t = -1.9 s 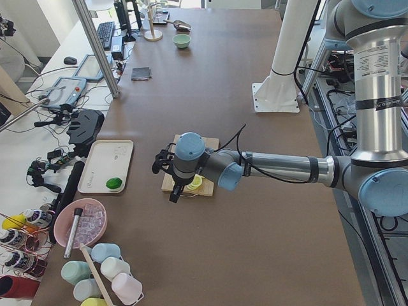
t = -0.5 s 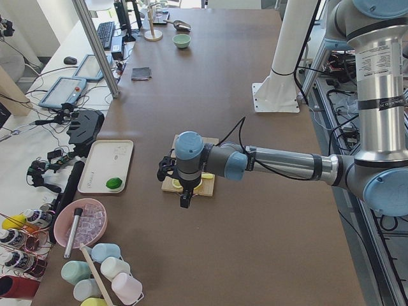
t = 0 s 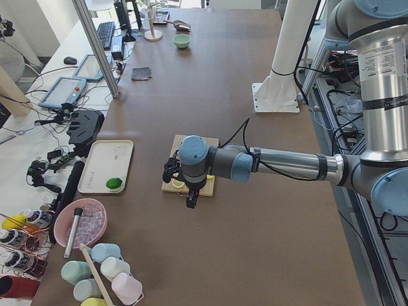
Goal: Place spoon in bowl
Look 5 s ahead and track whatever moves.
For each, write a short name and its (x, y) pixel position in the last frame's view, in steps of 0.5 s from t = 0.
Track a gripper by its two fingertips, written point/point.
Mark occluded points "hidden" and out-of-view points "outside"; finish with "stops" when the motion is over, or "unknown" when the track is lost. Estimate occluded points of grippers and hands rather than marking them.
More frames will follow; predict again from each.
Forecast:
green bowl: (182, 41) (182, 41) (182, 41) (182, 41) (182, 41) (181, 41) (181, 42) (186, 49) (195, 63) (204, 77) (207, 83)
robot's left gripper: (194, 203)/(200, 182) (193, 199)/(200, 178) (190, 194)/(198, 174) (190, 192)/(198, 173) (191, 193)/(199, 173) (190, 192)/(199, 172) (189, 192)/(198, 173) (190, 192)/(198, 172) (184, 180)/(190, 160) (188, 158)/(190, 141) (190, 153)/(192, 140)
robot's right gripper: (207, 6)/(207, 2) (209, 7)/(208, 3) (208, 9)/(207, 5) (195, 20)/(196, 16) (187, 32)/(190, 28) (185, 38)/(188, 34) (186, 40)/(187, 37) (184, 40)/(184, 40) (193, 53)/(193, 53) (208, 74)/(209, 74) (212, 82)/(212, 82)

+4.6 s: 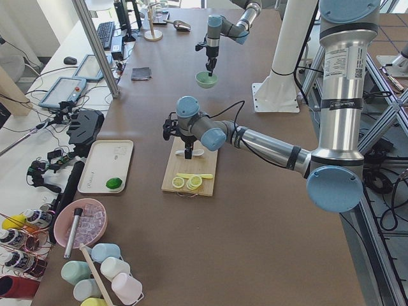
green bowl: (206, 80) (207, 84) (208, 88) (208, 89) (208, 89) (208, 89) (208, 89) (208, 89) hidden hidden hidden
white spoon: (191, 152) (191, 152) (191, 152) (191, 151) (191, 148) (197, 120) (204, 90) (204, 89) hidden hidden hidden
robot's left gripper: (189, 157)/(192, 140) (189, 153)/(190, 140) (182, 154)/(184, 143) (184, 155)/(185, 148) (184, 151)/(185, 148) (187, 115)/(187, 113) (199, 88)/(199, 86) (200, 89)/(200, 79) (189, 109)/(193, 96) (185, 149)/(194, 134) (190, 186)/(200, 168)
robot's right gripper: (210, 76)/(210, 76) (212, 82)/(213, 82) (208, 78)/(212, 75) (203, 71)/(208, 67) (201, 69)/(206, 65) (194, 56)/(199, 52) (193, 42)/(197, 37) (195, 35)/(198, 30) (196, 26)/(198, 21) (199, 14)/(200, 9) (201, 9)/(201, 4)

